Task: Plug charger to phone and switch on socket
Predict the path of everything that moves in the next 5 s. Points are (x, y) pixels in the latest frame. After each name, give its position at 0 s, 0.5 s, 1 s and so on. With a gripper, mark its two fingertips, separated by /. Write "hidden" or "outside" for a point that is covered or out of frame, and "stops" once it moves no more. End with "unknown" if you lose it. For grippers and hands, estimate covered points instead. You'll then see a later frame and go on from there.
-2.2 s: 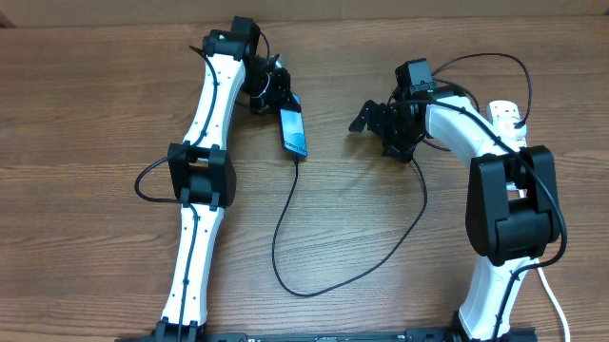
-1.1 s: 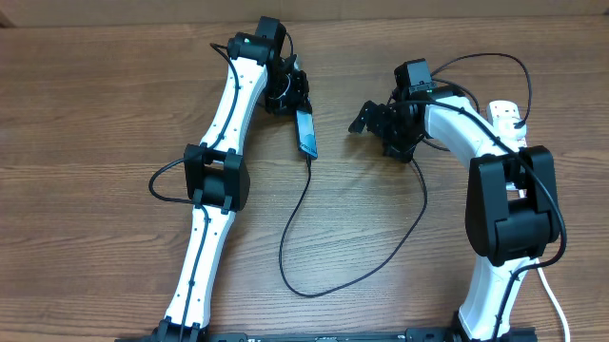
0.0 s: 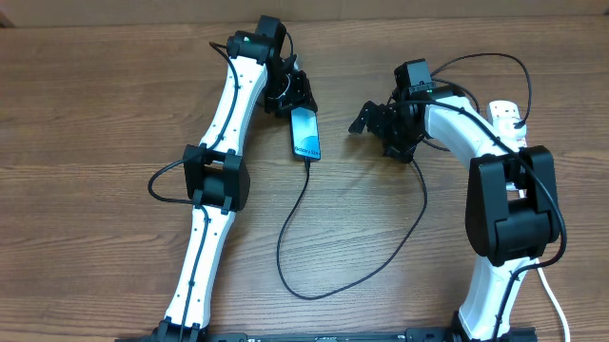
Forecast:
robot's left gripper: (301, 115)/(315, 108) (288, 118)/(323, 104) (263, 130)/(302, 121) (242, 67)/(291, 58) (233, 54)/(286, 44) stops
robot's right gripper: (353, 131)/(386, 152) (353, 131)/(386, 152) (353, 131)/(386, 152) (353, 131)/(386, 152) (354, 133)/(387, 155) (354, 134)/(386, 156) (345, 141)/(375, 160) (373, 98)/(413, 117) (522, 99)/(563, 141) (553, 107)/(581, 144) (536, 112)/(557, 145)

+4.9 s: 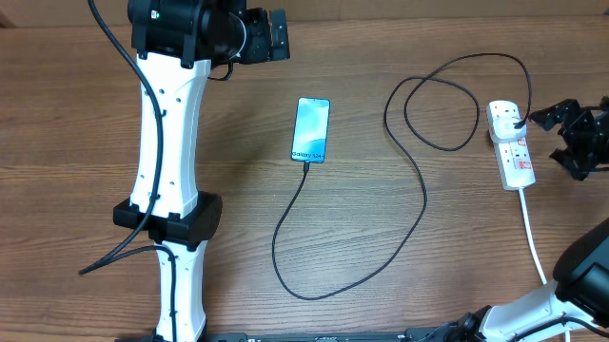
robot's right gripper: (532, 117)/(553, 151) (546, 104)/(572, 134) (533, 104)/(561, 131) (510, 109)/(536, 133) (503, 111)/(530, 135) (495, 116)/(522, 139) (494, 116)/(521, 140) (494, 117)/(521, 141) (491, 116)/(517, 139) (490, 117)/(516, 140) (491, 121)/(515, 149)

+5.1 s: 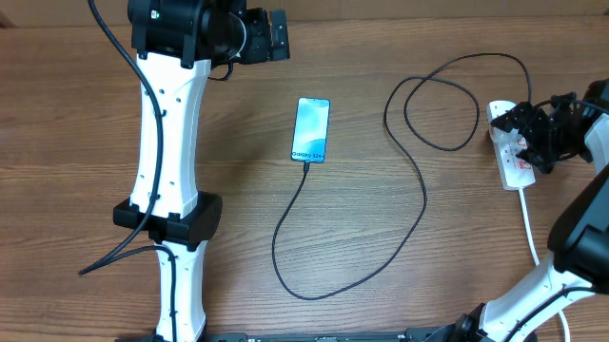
robot's left gripper: (233, 54)/(286, 44) (233, 54)/(286, 44) (233, 54)/(286, 44) (233, 54)/(286, 44) (233, 54)/(286, 44) (233, 54)/(286, 44) (233, 54)/(286, 44) (229, 47)/(282, 37) (208, 18)/(268, 8) (185, 54)/(244, 44) (156, 112)/(215, 108)
robot's right gripper: (494, 124)/(519, 153) (535, 104)/(570, 137) (545, 107)/(583, 141) stops

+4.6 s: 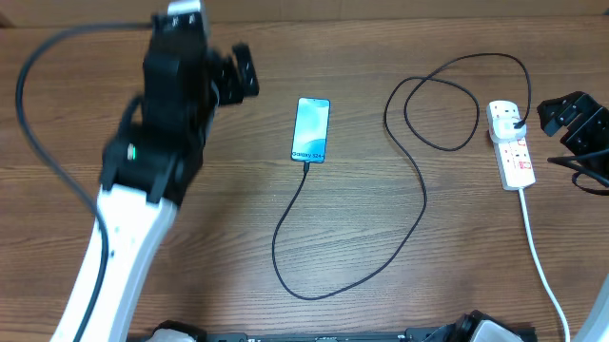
robot's left gripper: (181, 63)/(240, 54) (147, 126)/(206, 123) (135, 171)/(192, 168) (144, 193)/(196, 187) (151, 205)/(201, 199) stops
robot's right gripper: (543, 109)/(581, 143) (543, 109)/(581, 143) (544, 109)/(581, 143) (543, 109)/(581, 143) (543, 109)/(581, 143) (543, 109)/(581, 143) (543, 109)/(581, 143) (543, 109)/(581, 143) (543, 109)/(581, 143) (547, 90)/(591, 120) (484, 94)/(536, 101)

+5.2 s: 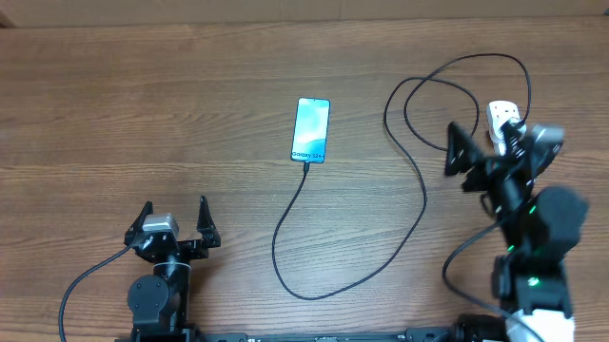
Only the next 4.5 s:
robot's right gripper: (452, 128)/(500, 127) (431, 180)/(476, 175) (440, 189)/(483, 192) stops

